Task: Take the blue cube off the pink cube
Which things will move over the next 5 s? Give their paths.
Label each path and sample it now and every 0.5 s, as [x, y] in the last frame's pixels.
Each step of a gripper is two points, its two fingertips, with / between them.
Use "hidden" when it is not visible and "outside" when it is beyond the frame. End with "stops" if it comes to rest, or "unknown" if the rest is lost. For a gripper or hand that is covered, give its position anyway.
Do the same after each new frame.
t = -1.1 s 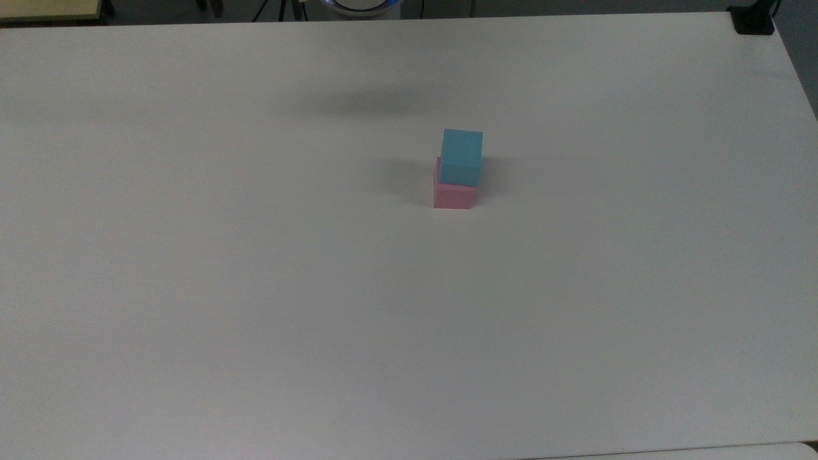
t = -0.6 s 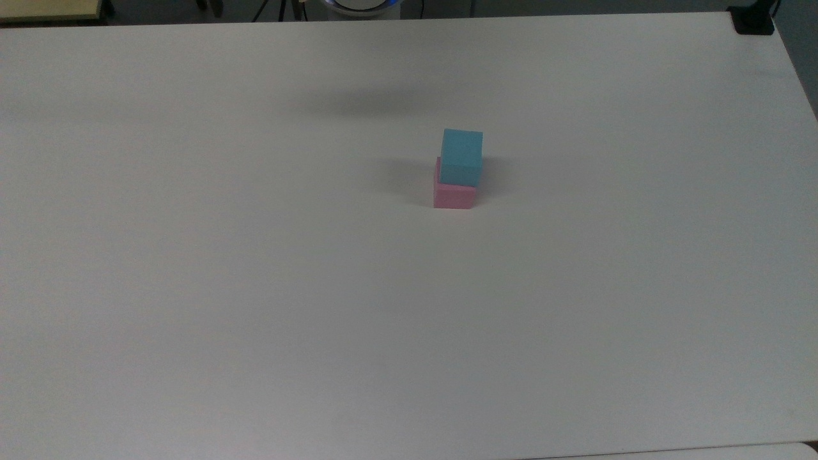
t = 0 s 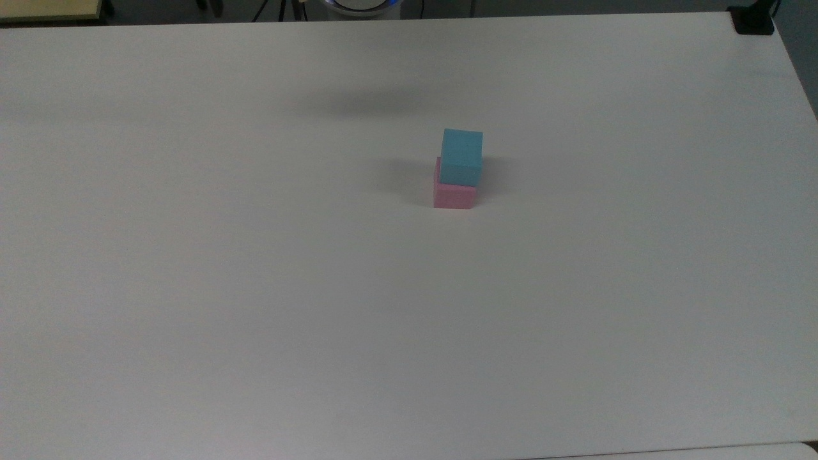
blue cube: [461, 157] [461, 157] [461, 157] [461, 157] [461, 157] [461, 157] [461, 157] [461, 157] [442, 131] [383, 127] [321, 146]
black two-finger gripper: [219, 17]/[298, 19] [219, 17]/[298, 19] [221, 18]/[301, 20] [259, 33]/[338, 33] [355, 77]/[426, 79] [407, 122]/[473, 129] [426, 137]/[488, 146] [433, 146]/[484, 155] [420, 123]/[464, 127] [362, 120]/[403, 120] [299, 141]/[340, 139]

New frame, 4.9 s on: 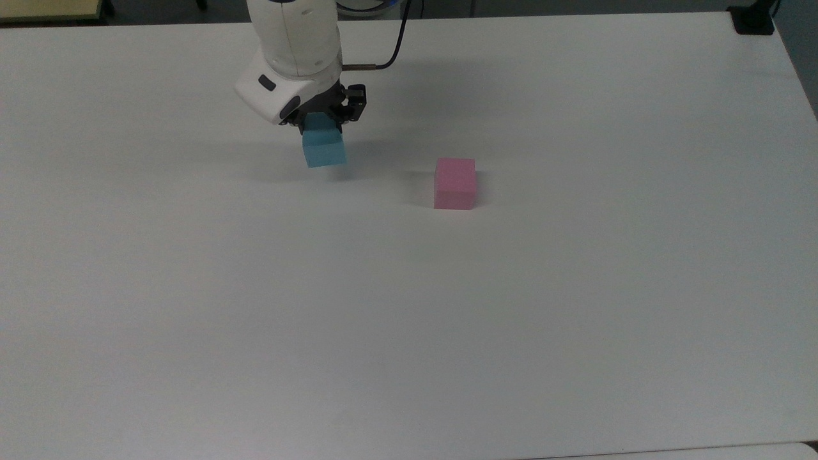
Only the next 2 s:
blue cube: [323, 139] [314, 170] [307, 171] stops
black two-finger gripper: [302, 134]/[343, 132] [292, 166]/[332, 163] [268, 154]/[330, 156] [247, 69]/[318, 80] outside

